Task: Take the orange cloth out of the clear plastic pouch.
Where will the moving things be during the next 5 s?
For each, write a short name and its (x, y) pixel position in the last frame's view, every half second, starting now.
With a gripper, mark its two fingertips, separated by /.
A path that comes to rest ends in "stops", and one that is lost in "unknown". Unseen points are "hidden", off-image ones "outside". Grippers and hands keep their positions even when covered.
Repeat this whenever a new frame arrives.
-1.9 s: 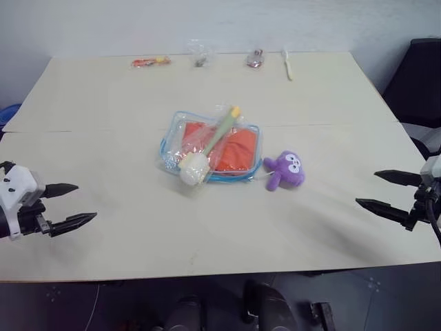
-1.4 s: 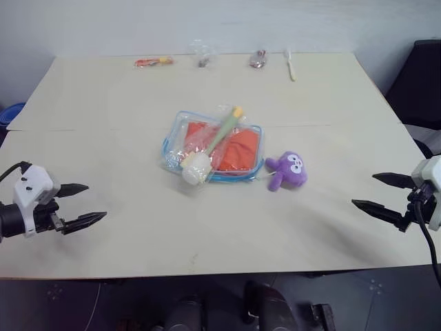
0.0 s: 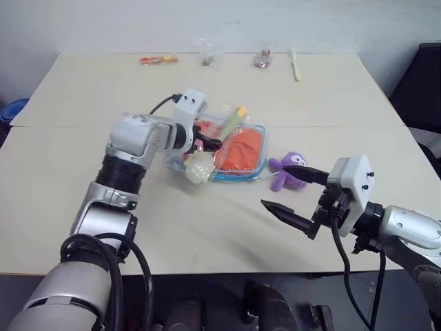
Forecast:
green-handled brush in plastic wrap: (214, 146) (204, 141) (140, 131) (19, 198) stops
clear plastic pouch with blue trim: (213, 148) (215, 148) (210, 148) (216, 146) (216, 146) (216, 146) (216, 146) (210, 152) (197, 168) (193, 169) (189, 171)
orange cloth: (220, 148) (222, 147) (215, 146) (223, 146) (223, 146) (223, 146) (222, 146) (215, 152) (202, 168) (198, 169) (195, 170)
purple plush bunny charm: (287, 170) (286, 170) (282, 169) (288, 170) (288, 170) (288, 170) (288, 170) (285, 171) (278, 176) (275, 179) (271, 182)
left gripper: (214, 132)/(223, 145) (205, 142)/(210, 149) (138, 138)/(138, 146) (23, 197)/(24, 201) (30, 99)/(64, 127) (173, 132)/(171, 161) (180, 148)/(177, 166) (174, 165)/(173, 168) (165, 185)/(164, 191) (157, 176)/(157, 193) (150, 167)/(151, 194)
right gripper: (282, 168)/(260, 201) (280, 166)/(259, 200) (261, 165)/(246, 203) (239, 168)/(234, 209) (250, 166)/(241, 203) (274, 167)/(256, 200) (282, 168)/(261, 200) (280, 174)/(261, 208) (277, 183)/(263, 220) (278, 180)/(264, 215) (280, 177)/(265, 209)

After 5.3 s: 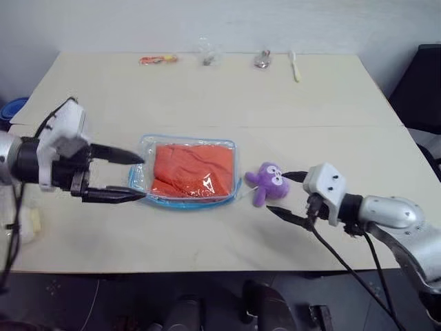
purple plush bunny charm: (269, 183) (265, 185) (256, 204) (243, 227) (235, 229) (232, 232) stops
left gripper: (145, 161)/(147, 195) (186, 156)/(185, 190) (193, 159)/(191, 193) (200, 164)/(196, 196) (197, 164)/(192, 195) (185, 166)/(184, 198) (177, 169)/(178, 202) (179, 169)/(181, 202) (195, 187)/(190, 221) (220, 216)/(206, 249) (232, 219)/(215, 246)
right gripper: (280, 175)/(266, 206) (274, 181)/(266, 196) (266, 206)/(264, 211) (254, 228)/(250, 237) (254, 222)/(246, 240) (252, 204)/(246, 225) (230, 188)/(230, 202) (222, 193)/(224, 204) (220, 198)/(222, 201) (224, 197)/(225, 200) (226, 195)/(227, 198)

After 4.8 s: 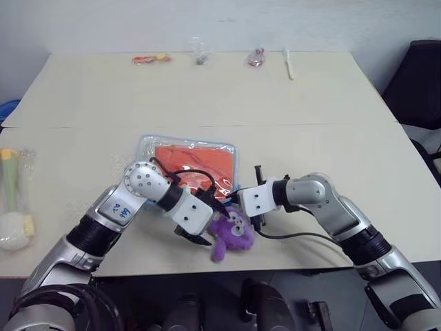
clear plastic pouch with blue trim: (185, 174) (185, 174) (185, 174) (190, 175) (198, 175) (201, 176) (205, 176) (207, 176) (208, 176) (212, 174) (219, 173)
orange cloth: (192, 174) (192, 174) (193, 174) (198, 174) (206, 175) (209, 176) (211, 176) (213, 175) (215, 175) (218, 174) (225, 172)
purple plush bunny charm: (232, 232) (234, 235) (228, 238) (193, 236) (155, 230) (146, 228) (145, 227) (146, 227) (147, 228) (148, 226) (153, 220)
left gripper: (230, 217)/(212, 245) (232, 223)/(219, 244) (222, 229)/(217, 238) (185, 225)/(183, 232) (144, 216)/(142, 229) (129, 205)/(128, 234) (128, 195)/(127, 228) (152, 192)/(151, 220) (176, 189)/(175, 211) (190, 186)/(189, 197) (200, 176)/(199, 180)
right gripper: (225, 197)/(227, 199) (227, 193)/(228, 197) (228, 192)/(229, 196) (235, 192)/(236, 196) (246, 190)/(248, 198) (251, 185)/(254, 206) (257, 178)/(257, 212) (263, 179)/(256, 214) (269, 180)/(254, 215) (271, 189)/(257, 225) (259, 194)/(249, 217)

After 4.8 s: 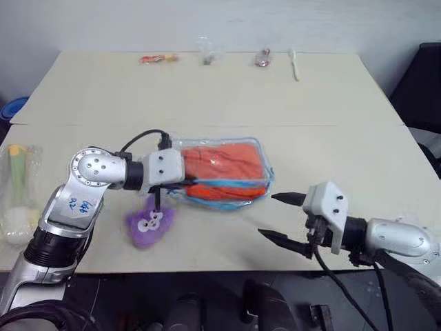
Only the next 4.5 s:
clear plastic pouch with blue trim: (217, 172) (221, 173) (224, 174) (223, 172) (219, 172) (229, 168) (234, 164) (238, 161) stops
orange cloth: (223, 172) (227, 172) (229, 172) (228, 171) (225, 170) (236, 181) (297, 151) (344, 139) (350, 171) (350, 171)
purple plush bunny charm: (150, 223) (157, 215) (158, 214) (157, 214) (157, 214) (163, 213) (165, 212) stops
left gripper: (197, 179)/(196, 183) (205, 171)/(203, 176) (209, 172)/(208, 178) (210, 171)/(209, 177) (210, 170)/(210, 175) (220, 172)/(219, 177) (213, 158)/(214, 178) (212, 137)/(215, 168) (229, 137)/(230, 170) (155, 137)/(158, 163)
right gripper: (271, 197)/(258, 230) (240, 190)/(236, 199) (238, 185)/(229, 199) (236, 179)/(227, 195) (228, 183)/(227, 188) (242, 191)/(240, 198) (320, 148)/(317, 155) (375, 131)/(372, 138) (358, 185)/(357, 197) (433, 200)/(414, 228)

